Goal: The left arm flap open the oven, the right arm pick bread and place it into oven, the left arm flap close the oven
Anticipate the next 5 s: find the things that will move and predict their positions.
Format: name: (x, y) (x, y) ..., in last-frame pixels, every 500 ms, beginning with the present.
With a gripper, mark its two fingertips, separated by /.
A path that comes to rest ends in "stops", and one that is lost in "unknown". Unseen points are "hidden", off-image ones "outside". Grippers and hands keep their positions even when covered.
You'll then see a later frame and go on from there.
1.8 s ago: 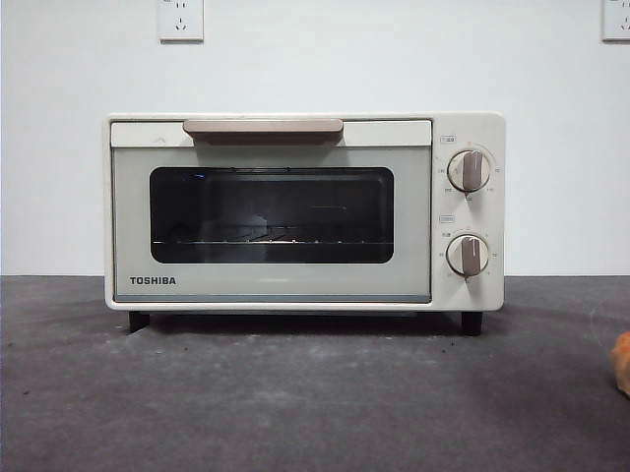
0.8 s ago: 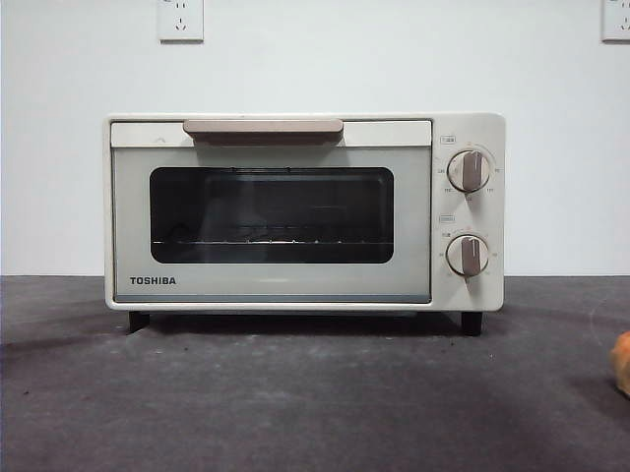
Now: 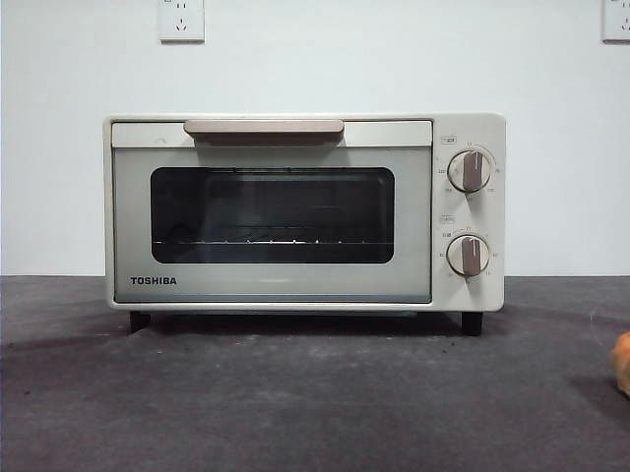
golden bread loaf: (624, 364) (624, 364) (624, 364) (624, 364) (624, 364) (624, 364) (623, 364) (615, 332) (607, 184) hidden hidden
left gripper: outside outside outside outside outside outside outside (0, 41)/(23, 19) (63, 52)/(87, 24) (171, 67)/(185, 50) (233, 100)/(240, 93)
right gripper: outside outside outside outside (616, 199)/(628, 199) (611, 318)/(628, 330) (620, 360)/(628, 371) (617, 336)/(628, 347) (607, 184)/(622, 199) outside outside

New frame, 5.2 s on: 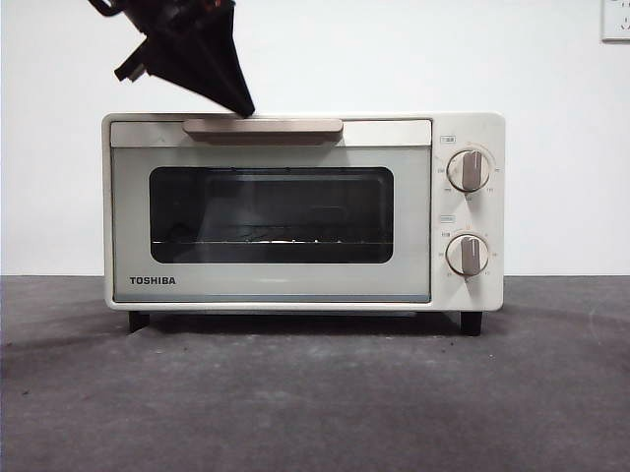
golden bread loaf: hidden hidden hidden hidden hidden hidden hidden (401, 52) (334, 153) (328, 195) (336, 217)
oven door with glass window: (272, 210) (272, 210) (268, 213) (262, 226) (253, 271) (251, 321) (249, 330) stops
left gripper: (245, 117)/(253, 110) (243, 124)/(251, 117) (243, 139)/(251, 132) (240, 185)/(250, 177) (197, 286)/(208, 276) (178, 329)/(190, 317) (141, 239)/(153, 229) outside outside outside outside
right gripper: outside outside outside outside outside outside outside (372, 26)/(413, 71) (316, 132)/(353, 164) (312, 179)/(343, 206) (300, 180)/(353, 225)

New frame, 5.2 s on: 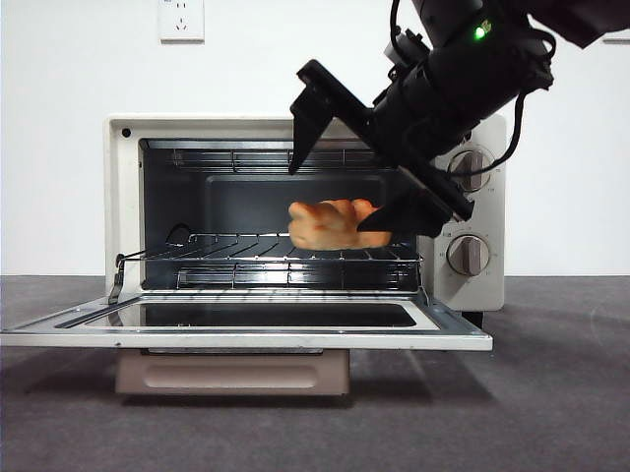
golden bread loaf: (340, 225) (340, 225) (340, 225) (340, 225) (340, 225) (341, 211) (341, 212) (341, 218) stops
oven door with glass window: (249, 329) (249, 329) (249, 329) (249, 329) (249, 329) (253, 257) (269, 209) stops
left gripper: outside outside (45, 129)/(57, 121) outside (3, 371)/(10, 362) (59, 285)/(64, 278) (99, 158)/(103, 153) (112, 108)/(114, 103) outside outside outside
right gripper: (291, 173)/(358, 229) (320, 18)/(407, 107) outside outside outside outside outside outside outside outside outside

